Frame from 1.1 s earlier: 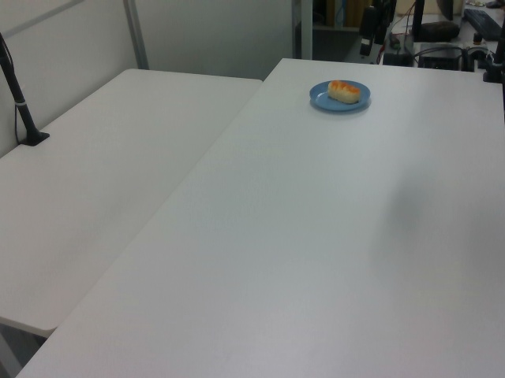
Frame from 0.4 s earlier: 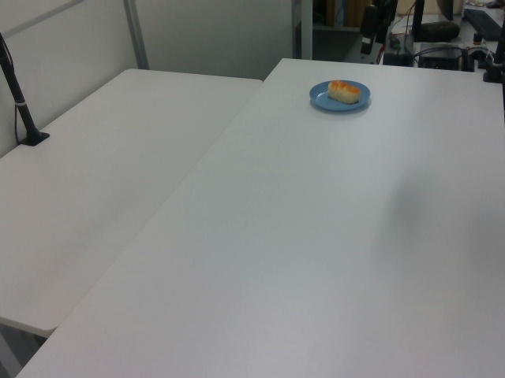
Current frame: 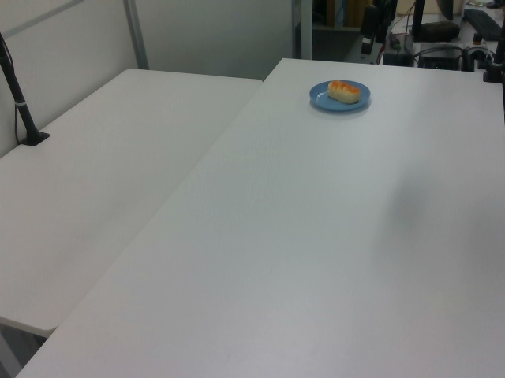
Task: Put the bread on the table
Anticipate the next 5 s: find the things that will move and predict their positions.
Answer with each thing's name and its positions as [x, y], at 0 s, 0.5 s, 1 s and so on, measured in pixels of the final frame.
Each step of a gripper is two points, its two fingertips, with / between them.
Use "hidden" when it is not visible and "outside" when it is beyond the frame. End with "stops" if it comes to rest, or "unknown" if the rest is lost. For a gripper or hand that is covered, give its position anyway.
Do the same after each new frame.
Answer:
gripper: [378, 44]/[365, 55] [379, 44]/[366, 55] [379, 43]/[367, 55] [381, 44]/[369, 56] [384, 46]/[370, 58] [382, 45]/[366, 55] [372, 54]/[353, 64] [367, 70]/[347, 79] [362, 83]/[342, 92] [359, 89]/[340, 98] [352, 95]/[342, 99]

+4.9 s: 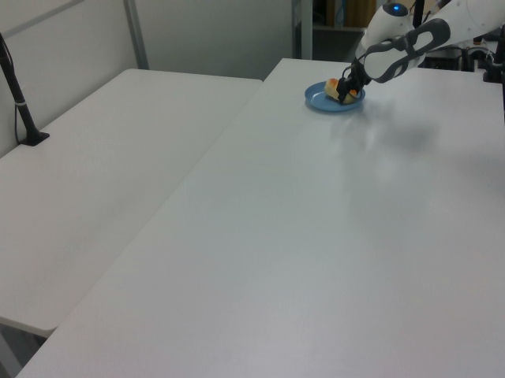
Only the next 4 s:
bread loaf with orange top: [342, 91] [338, 76] [331, 77] [321, 103] [318, 132] [322, 151] [327, 156] stops
gripper: [354, 95]/[341, 100] [350, 85]/[340, 89] [337, 67]/[328, 71] [326, 90]/[320, 97] [332, 129]/[329, 139] [334, 143]/[333, 154] [335, 140]/[333, 159] [335, 126]/[327, 148] [360, 70]/[343, 85]

